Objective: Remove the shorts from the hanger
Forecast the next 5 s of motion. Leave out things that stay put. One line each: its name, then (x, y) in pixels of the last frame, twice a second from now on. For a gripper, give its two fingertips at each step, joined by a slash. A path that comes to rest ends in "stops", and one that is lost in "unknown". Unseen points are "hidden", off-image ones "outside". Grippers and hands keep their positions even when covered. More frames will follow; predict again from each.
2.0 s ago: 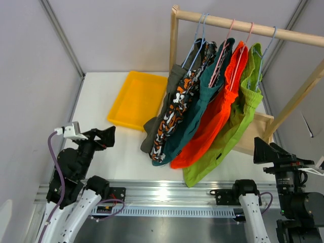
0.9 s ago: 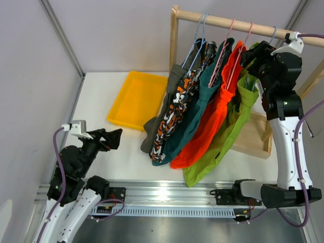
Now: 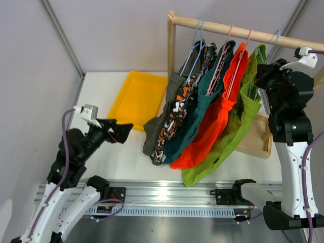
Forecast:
lime green shorts: (231, 123) (241, 114) (241, 124) (239, 132) (239, 132) (239, 132) (229, 142) (222, 154) (219, 159) (203, 166) (164, 149)
orange shorts: (213, 115) (214, 115) (214, 116) (214, 116) (214, 116) (213, 116) (213, 116) (213, 115) (213, 115) (214, 110) (215, 101)
teal shorts: (196, 110) (196, 110) (196, 110) (196, 110) (196, 110) (196, 110) (196, 110) (196, 110) (196, 110) (197, 107) (199, 98)
orange camouflage shorts: (181, 105) (181, 105) (181, 105) (181, 105) (181, 105) (181, 105) (181, 105) (181, 105) (181, 105) (181, 103) (180, 97)
dark olive shorts: (172, 99) (172, 99) (172, 99) (172, 99) (172, 99) (172, 99) (172, 99) (172, 99) (172, 99) (173, 97) (173, 90)
blue wire hanger: (262, 68) (271, 63) (276, 79) (274, 89) (273, 88) (273, 92) (267, 104) (279, 124) (277, 92) (273, 77) (274, 82)
robot's left gripper: (117, 119)/(132, 123) (165, 87)/(181, 103) (225, 140)/(237, 163) (240, 146)/(252, 169) (242, 147)/(250, 159) (247, 160)/(247, 160) (231, 190)/(231, 190) (234, 134)/(234, 134) (220, 191)/(220, 191) (179, 170)/(179, 170) (139, 108)/(139, 108)
robot's right gripper: (261, 65)/(261, 65) (271, 58)/(271, 58) (278, 78)/(278, 78) (273, 83)/(273, 83) (271, 83)/(271, 83) (271, 85)/(271, 85) (268, 86)/(268, 86) (288, 106)/(288, 106) (282, 68)/(282, 68) (275, 70)/(275, 70) (262, 80)/(282, 92)

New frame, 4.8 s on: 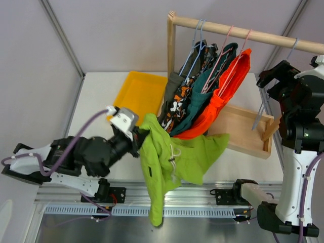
lime green shorts: (175, 158) (141, 129) (124, 107) (99, 104) (76, 87) (131, 72) (134, 89) (136, 94) stops
orange shorts: (217, 101) (210, 99) (207, 100) (200, 105) (207, 110) stops
teal shorts: (200, 99) (196, 95) (193, 99) (192, 100) (194, 105) stops
orange camouflage shorts: (182, 99) (174, 92) (170, 89) (166, 94) (168, 102) (171, 104) stops
dark olive shorts: (174, 92) (172, 84) (170, 80) (170, 81) (172, 87) stops
blue wire hanger: (273, 84) (275, 80) (273, 76) (286, 73) (276, 71) (277, 73) (277, 73) (273, 77) (269, 75) stops
robot's left gripper: (150, 128)/(150, 128) (108, 68)/(108, 68) (86, 34)/(86, 34) (56, 32)/(56, 32) (69, 14)/(69, 14) (116, 17)/(116, 17) (118, 53)/(136, 52) (111, 58)/(132, 57) (113, 104)/(132, 108) (112, 119)/(131, 122) (114, 120)/(132, 124)
robot's right gripper: (265, 73)/(284, 85) (256, 97)/(275, 107) (242, 112)/(260, 121) (236, 112)/(253, 120) (234, 113)/(251, 121) (235, 117)/(251, 125) (234, 120)/(251, 127) (235, 101)/(251, 104) (225, 70)/(240, 75) (234, 81)/(252, 86) (255, 99)/(275, 105)

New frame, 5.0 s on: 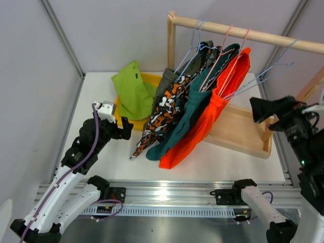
orange shorts: (208, 112) (207, 112) (207, 112) (208, 114) (210, 115) (213, 115) (216, 115) (219, 115) (218, 115) (216, 118) (212, 128)
orange camouflage shorts: (171, 104) (171, 104) (171, 104) (173, 104) (177, 104) stops
blue wire hanger: (268, 73) (268, 73) (268, 73) (270, 74) (272, 75) (274, 77) (278, 78) (281, 79) (289, 82) (290, 85) (297, 82)
pink wire hanger: (233, 67) (232, 67) (232, 67) (231, 67) (231, 67) (234, 67) (238, 66) (241, 67) (238, 75) (242, 90) (244, 105)
robot's left gripper: (114, 120)/(132, 124) (114, 120)/(132, 124) (115, 120)/(133, 124) (126, 109)/(144, 118) (179, 117)/(193, 135) (214, 124)/(226, 146) (224, 124)/(233, 137) (226, 130)/(226, 130) (214, 155)/(214, 155) (218, 138)/(218, 138) (212, 107)/(212, 107)
robot's right gripper: (252, 96)/(272, 101) (221, 59)/(236, 66) (218, 67)/(233, 73) (222, 68)/(228, 70) (228, 70)/(228, 70) (232, 69)/(232, 69) (234, 69)/(234, 69) (238, 70)/(238, 70) (236, 70)/(236, 70) (241, 78)/(241, 78) (242, 99)/(242, 100)

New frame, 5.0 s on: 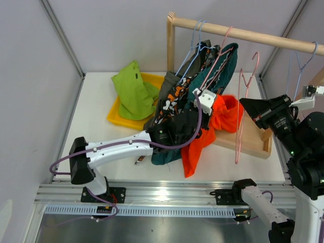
orange shorts: (212, 129) (213, 136) (169, 140) (93, 119) (76, 107) (123, 92) (113, 75) (133, 75) (132, 92) (132, 97) (132, 97)
teal shorts: (198, 106) (201, 104) (202, 99) (196, 107) (194, 109) stops
blue wire hanger: (299, 81) (294, 81) (296, 79) (296, 78) (293, 78) (293, 78) (294, 79) (296, 81) (293, 85) (290, 84) (293, 81)
pink wire hanger: (244, 106) (244, 74) (250, 81) (247, 79) (244, 78) (245, 77) (245, 78) (250, 78) (249, 78) (245, 81) (246, 81)
robot's left gripper: (212, 108)/(212, 109) (200, 141)/(201, 141) (141, 114)/(141, 114) (66, 71)/(67, 71) (65, 60)/(65, 60) (80, 33)/(81, 33) (113, 17)/(113, 17) (125, 23)/(125, 23) (118, 74)/(136, 73) (103, 88)/(123, 86) (105, 106)/(124, 106)
robot's right gripper: (242, 98)/(242, 98) (243, 67)/(244, 67) (249, 75)/(253, 80) (248, 89)/(261, 101) (239, 100)/(253, 109) (237, 102)/(252, 110) (234, 106)/(248, 113) (231, 108)/(245, 115) (229, 92)/(242, 93) (210, 64)/(221, 67) (201, 62)/(213, 67)

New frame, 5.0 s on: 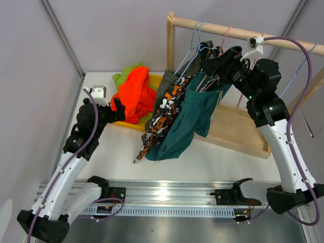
teal shorts: (194, 109) (191, 110) (200, 105) (208, 101) (211, 103) (212, 110) (212, 116) (209, 125) (200, 132) (186, 136) (171, 135)
orange camouflage shorts: (173, 105) (171, 105) (177, 104) (183, 103) (184, 103) (184, 103) (185, 102) (186, 100) (187, 98) (188, 92) (186, 92)
dark olive shorts: (172, 91) (172, 91) (174, 92) (174, 92) (174, 92) (174, 92) (174, 92) (174, 92) (174, 92) (175, 88) (174, 83)
blue wire hanger: (294, 81) (293, 78) (288, 81) (288, 81) (288, 81) (288, 81) (288, 81) (291, 83) (295, 82) (303, 88) (296, 80)
pink wire hanger: (247, 81) (238, 78) (248, 78) (250, 78) (249, 78) (248, 78) (251, 76) (250, 68) (250, 66) (256, 69) (246, 73)
pink wire hanger: (217, 64) (213, 63) (217, 62) (224, 62) (232, 66) (232, 71) (224, 85) (226, 100) (227, 90) (221, 62) (229, 73)
robot's left gripper: (105, 106)/(124, 106) (105, 108)/(124, 108) (125, 101)/(143, 109) (180, 113)/(191, 132) (201, 122)/(208, 133) (200, 140)/(200, 140) (198, 160)/(198, 160) (197, 136)/(197, 136) (192, 132)/(192, 132) (171, 131)/(171, 131) (143, 122)/(143, 122)
robot's right gripper: (201, 62)/(213, 67) (200, 65)/(204, 66) (208, 67)/(208, 67) (215, 63)/(215, 63) (221, 68)/(221, 68) (222, 70)/(222, 70) (217, 74)/(217, 74) (218, 92)/(218, 92) (224, 79)/(224, 79) (215, 54)/(215, 54) (225, 65)/(222, 75)

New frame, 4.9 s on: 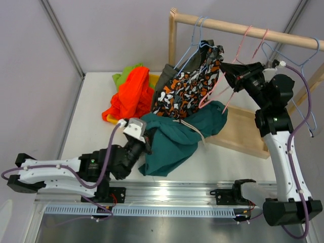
teal shorts: (180, 137) (142, 128) (100, 125) (88, 115) (125, 93) (129, 98) stops
orange camouflage shorts: (187, 91) (183, 94) (178, 98) (176, 102) (176, 102) (176, 102) (176, 102) (176, 102) (179, 103) (186, 103) (196, 101)
blue wire hanger: (296, 81) (295, 78) stops
pink wire hanger: (246, 73) (249, 73) (250, 72) (249, 70) (249, 68) (248, 68) (250, 70) (249, 69) (249, 68) (250, 69) (253, 70)
pink wire hanger: (228, 73) (233, 72) (237, 70) (236, 69) (236, 68) (234, 68) (235, 68) (235, 67) (235, 68) (235, 70) (240, 72)
blue wire hanger: (197, 53) (196, 53) (196, 53) (196, 53) (196, 53) (196, 53) (196, 53) (196, 53) (197, 52) (206, 51) (215, 50)
robot's left gripper: (155, 126)/(155, 126) (94, 101)/(94, 101) (49, 75)/(49, 75) (67, 32)/(67, 32) (128, 24)/(128, 24) (124, 70)/(141, 70) (104, 89)/(124, 90) (109, 114)/(128, 116) (109, 114)/(128, 116) (122, 103)/(141, 109) (170, 100)/(185, 114)
robot's right gripper: (222, 64)/(221, 66) (227, 85)/(227, 97) (227, 98)/(229, 108) (223, 104)/(226, 113) (218, 114)/(222, 123) (220, 101)/(225, 106) (195, 59)/(200, 65) (180, 55)/(188, 60) (182, 57)/(182, 57) (191, 58)/(191, 58) (197, 56)/(197, 56)

